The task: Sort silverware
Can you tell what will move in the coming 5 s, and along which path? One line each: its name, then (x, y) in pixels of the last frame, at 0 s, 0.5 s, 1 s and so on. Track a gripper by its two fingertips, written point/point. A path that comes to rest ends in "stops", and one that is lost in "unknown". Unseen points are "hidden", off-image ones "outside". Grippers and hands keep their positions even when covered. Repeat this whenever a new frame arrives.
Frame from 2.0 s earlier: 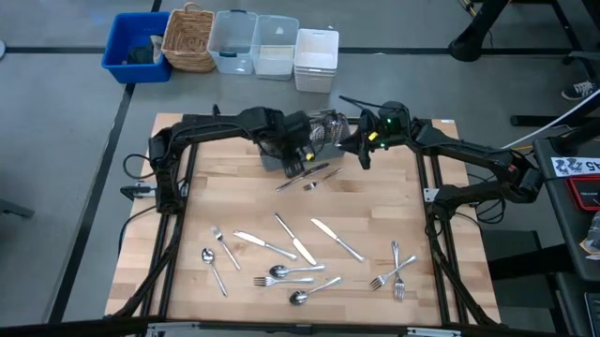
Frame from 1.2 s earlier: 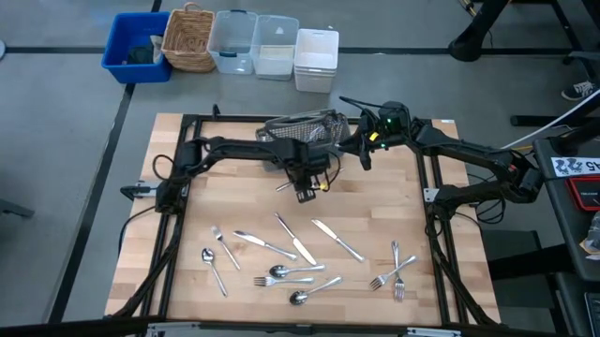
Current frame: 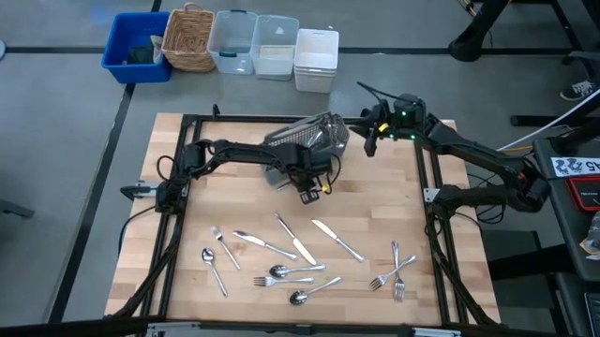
gray cutlery basket: (306, 149) (305, 148) (304, 147) (304, 140) (304, 128) stops
robot's left gripper: (304, 178)/(306, 183) (312, 174)/(315, 179) (299, 188)/(301, 193) (291, 165)/(293, 171) (292, 152)/(293, 157) (301, 162)/(304, 167) (302, 173)/(305, 178) (301, 173)/(304, 177) (299, 176)/(301, 181) (298, 180)/(298, 181) (307, 178)/(308, 179)

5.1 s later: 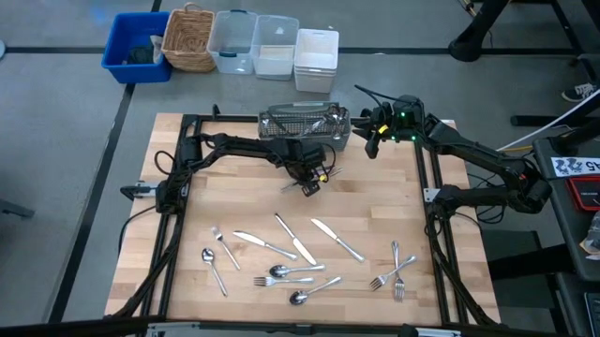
silver table knife: (307, 178) (309, 158) (311, 138) (312, 126) (314, 115) (309, 122) (307, 124) stops
robot's left gripper: (308, 177)/(309, 178) (316, 168)/(317, 169) (318, 136)/(319, 137) (312, 97)/(314, 98) (308, 113)/(309, 115) (299, 126)/(301, 130) (302, 120)/(306, 128) (284, 117)/(289, 123) (294, 122)/(299, 127) stops
robot's right gripper: (353, 131)/(355, 126) (355, 128)/(357, 123) (362, 109)/(365, 105) (362, 110)/(365, 105) (362, 110)/(365, 105) (362, 110)/(365, 105) (355, 120)/(357, 115) (338, 142)/(339, 136) (334, 137)/(336, 131) stops

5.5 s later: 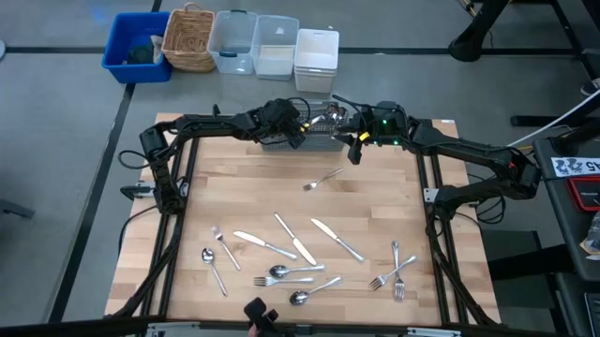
small silver fork: (322, 179) (322, 179) (322, 179) (322, 179) (322, 179) (318, 179) (298, 169) (280, 131) (265, 118) (261, 117) (260, 118)
robot's left gripper: (293, 120)/(298, 125) (293, 117)/(298, 122) (267, 138)/(272, 143) (265, 157)/(269, 164) (266, 163)/(270, 170) (266, 163)/(270, 170) (257, 154)/(262, 160) (235, 134)/(240, 139) stops
robot's right gripper: (334, 136)/(336, 130) (333, 145)/(334, 138) (321, 174)/(320, 167) (322, 184)/(321, 178) (322, 186)/(321, 181) (320, 187)/(320, 186) (298, 174)/(298, 173) (272, 124)/(272, 124) (263, 113)/(264, 112) (258, 110)/(258, 109) (259, 118)/(260, 117)

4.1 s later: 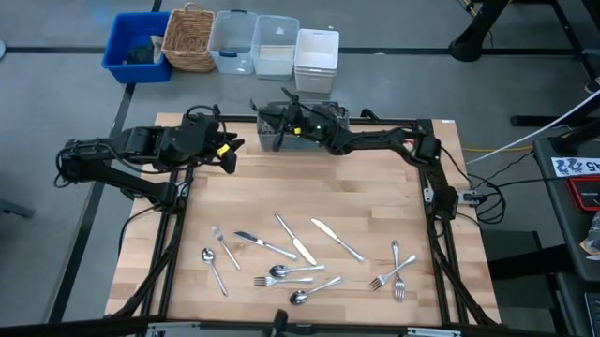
robot's left gripper: (237, 134)/(243, 139) (237, 134)/(243, 139) (237, 134)/(243, 139) (236, 134)/(242, 139) (238, 153)/(243, 157) (216, 205)/(224, 206) (215, 232)/(224, 233) (217, 242)/(226, 241) (226, 251)/(234, 249) (223, 244)/(231, 243) (229, 244)/(231, 243)
robot's right gripper: (260, 112)/(261, 112) (259, 111)/(259, 111) (259, 118)/(260, 117) (259, 122)/(261, 117) (260, 113)/(263, 108) (272, 118)/(274, 113) (288, 117)/(290, 112) stops

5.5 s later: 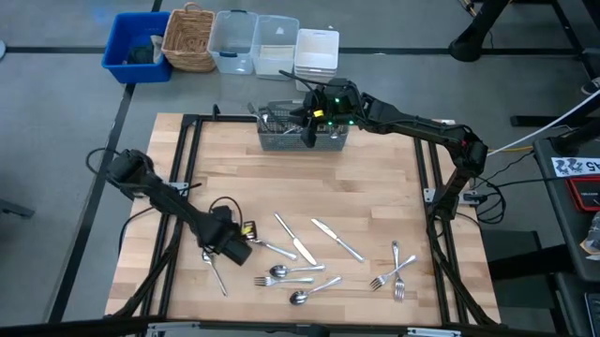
small silver fork: hidden hidden hidden (263, 102) (272, 104) (281, 107) (280, 112) (279, 118) stops
robot's left gripper: (236, 232)/(236, 232) (248, 178)/(248, 178) (255, 115)/(255, 115) (270, 98)/(271, 98) (279, 104)/(279, 105) (280, 104)/(281, 105) (284, 105)/(284, 105) (282, 115)/(283, 116) (281, 117)/(287, 123) stops
robot's right gripper: (289, 119)/(291, 114) (305, 95)/(307, 90) (313, 86)/(315, 80) (313, 86)/(315, 80) (315, 87)/(317, 81) (316, 86)/(319, 81) (325, 78)/(328, 72) (328, 76)/(331, 70) (328, 76)/(331, 70) (328, 80)/(331, 74) (329, 83)/(332, 77)

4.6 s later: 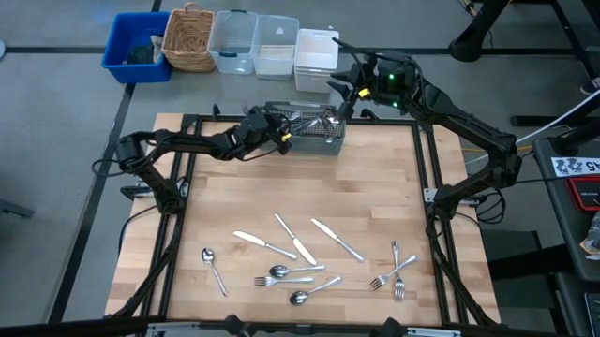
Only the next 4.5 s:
robot's left gripper: (283, 118)/(289, 124) (284, 115)/(289, 122) (287, 109)/(293, 116) (284, 106)/(291, 113) (243, 117)/(249, 123) (223, 122)/(229, 129) stops
robot's right gripper: (329, 82)/(332, 76) (329, 83)/(332, 77) (329, 85)/(332, 79) (328, 89)/(331, 85) (300, 104)/(303, 102) (295, 114)/(299, 113) (298, 111)/(302, 110) (293, 114)/(298, 113) (290, 110)/(294, 109) (290, 109)/(295, 108)

